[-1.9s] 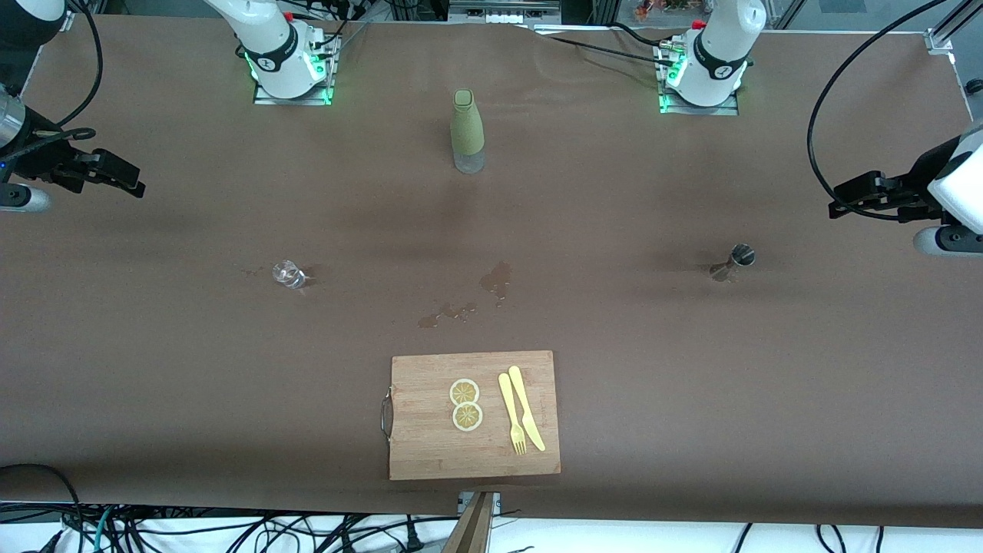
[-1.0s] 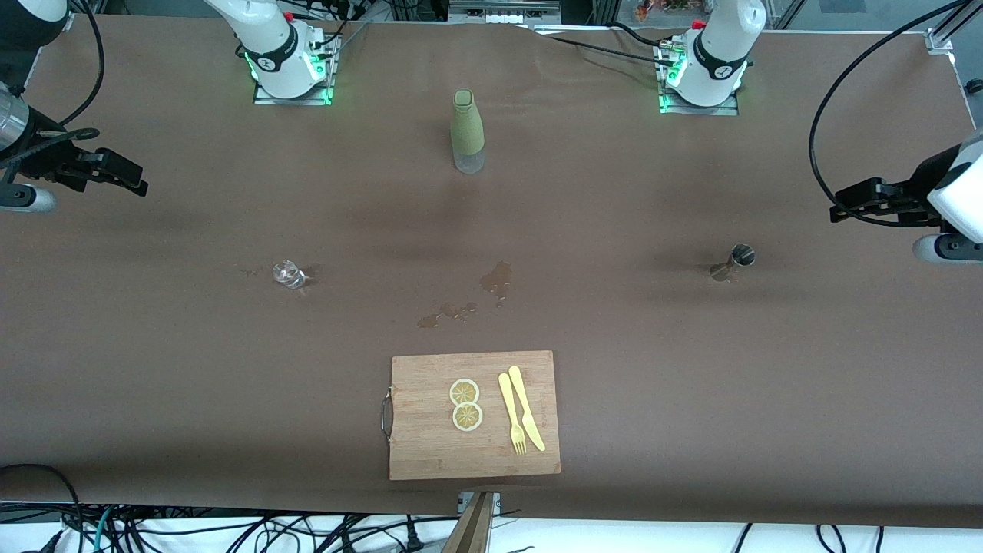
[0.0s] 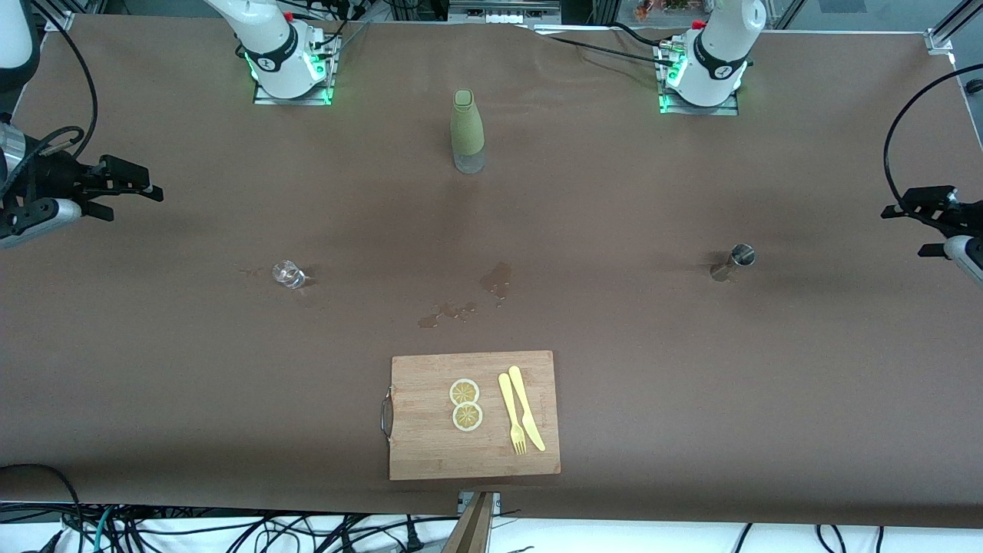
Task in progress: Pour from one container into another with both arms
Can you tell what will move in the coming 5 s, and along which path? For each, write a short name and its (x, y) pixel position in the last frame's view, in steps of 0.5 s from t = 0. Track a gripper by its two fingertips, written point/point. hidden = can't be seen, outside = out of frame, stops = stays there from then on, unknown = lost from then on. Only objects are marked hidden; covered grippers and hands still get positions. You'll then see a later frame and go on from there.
small clear glass: (289, 275) (289, 275) (289, 275) (289, 275) (289, 275) (289, 275) (289, 273) (286, 272) (289, 280) (313, 293) (339, 308)
robot's left gripper: (885, 214)/(920, 249) (886, 211)/(897, 253) (843, 207)/(842, 249) (799, 216)/(798, 256) (756, 229)/(757, 267) (744, 240)/(746, 278) (729, 247)/(731, 285) (727, 249)/(729, 285) (724, 256)/(725, 277) (723, 262)/(723, 270) (719, 267)/(720, 275)
robot's right gripper: (112, 215)/(159, 197) (141, 247)/(165, 205) (194, 281)/(199, 237) (243, 289)/(249, 249) (275, 291)/(281, 253) (300, 288)/(303, 251) (308, 285)/(310, 260) (310, 275)/(310, 270) (313, 286)/(313, 280) (343, 294)/(343, 288) (365, 313)/(365, 307)

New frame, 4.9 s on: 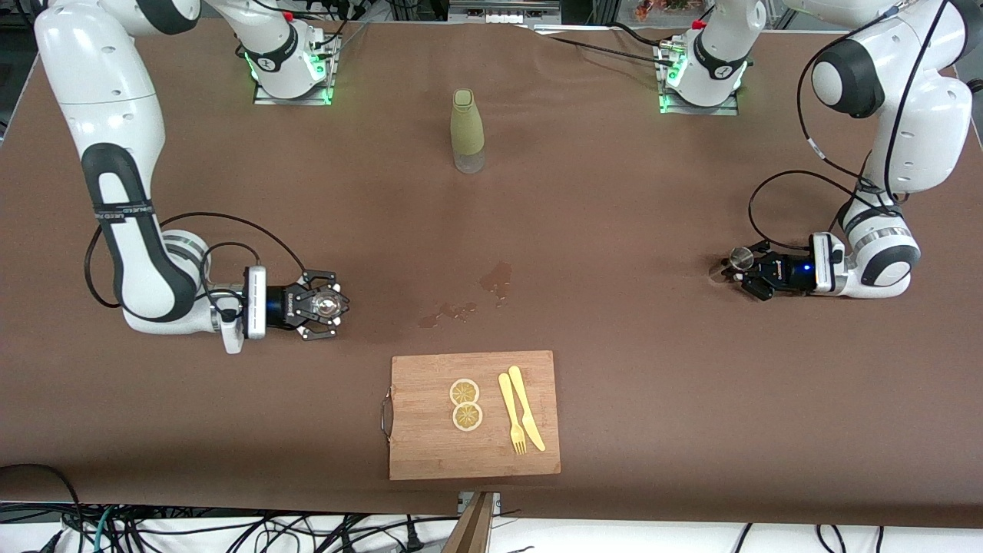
small clear glass: (326, 306) (376, 313) (427, 303) (465, 285) (483, 280) (489, 279) stops
metal jigger: (733, 266) (689, 281) (626, 293) (553, 294) (523, 288) (511, 286) (506, 286) stops
robot's left gripper: (722, 263)/(722, 272) (694, 277)/(694, 285) (615, 294)/(615, 303) (546, 291)/(545, 301) (516, 285)/(516, 295) (507, 282)/(506, 292) (504, 282)/(503, 292) stops
robot's right gripper: (355, 307)/(355, 300) (406, 324)/(407, 317) (453, 316)/(455, 309) (487, 295)/(488, 289) (503, 292)/(505, 286) (505, 294)/(506, 288) (500, 296)/(501, 290) (499, 299)/(500, 293) (494, 304)/(494, 299) stops

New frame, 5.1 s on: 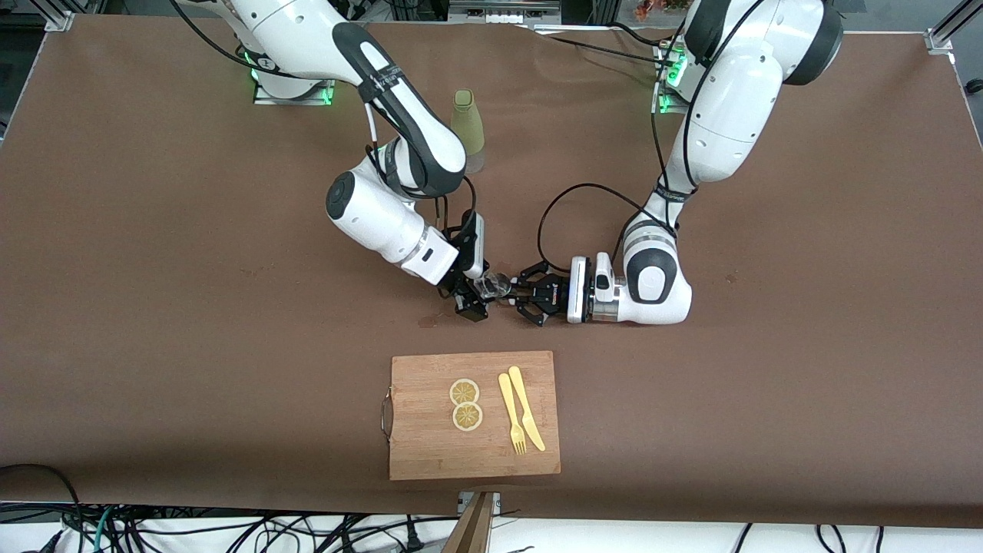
small clear glass: (493, 286) (491, 286) (486, 285) (429, 299) (356, 306) (313, 306) (290, 297) (278, 292) (276, 290) stops
metal jigger: (501, 289) (501, 289) (501, 289) (505, 292) (551, 307) (635, 305) (699, 286) (741, 266) (752, 255) stops
robot's left gripper: (497, 287)/(496, 296) (497, 287)/(496, 296) (497, 287)/(496, 296) (500, 291)/(499, 301) (545, 307)/(545, 317) (629, 305)/(628, 315) (698, 288)/(697, 297) (735, 265)/(735, 274) (742, 253)/(742, 261) (740, 251)/(740, 259) (756, 254)/(756, 286)
robot's right gripper: (494, 305)/(494, 300) (493, 305)/(494, 299) (492, 300)/(493, 294) (445, 309)/(446, 303) (377, 312)/(377, 305) (334, 313)/(334, 307) (315, 300)/(315, 294) (303, 299)/(303, 288) (286, 310)/(289, 272) (271, 294)/(271, 256) (247, 290)/(247, 252)

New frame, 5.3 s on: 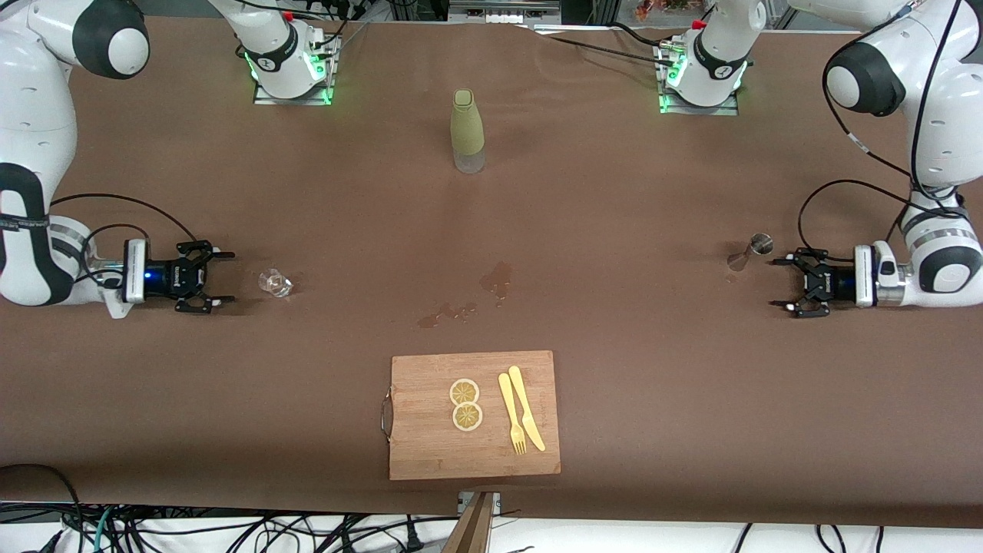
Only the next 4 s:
robot's left gripper: (773, 264)/(773, 302) (816, 266)/(815, 304) (834, 270)/(852, 303) (835, 256)/(873, 291) (878, 246)/(935, 274) (827, 214)/(889, 227) (822, 204)/(882, 210) (814, 209)/(874, 215) (807, 209)/(870, 216)
robot's right gripper: (232, 296)/(232, 256) (206, 304)/(204, 260) (178, 292)/(180, 246) (116, 243)/(138, 199) (89, 208)/(134, 179) (92, 174)/(149, 165) (71, 190)/(130, 188) (72, 194)/(131, 194) (78, 193)/(137, 192)

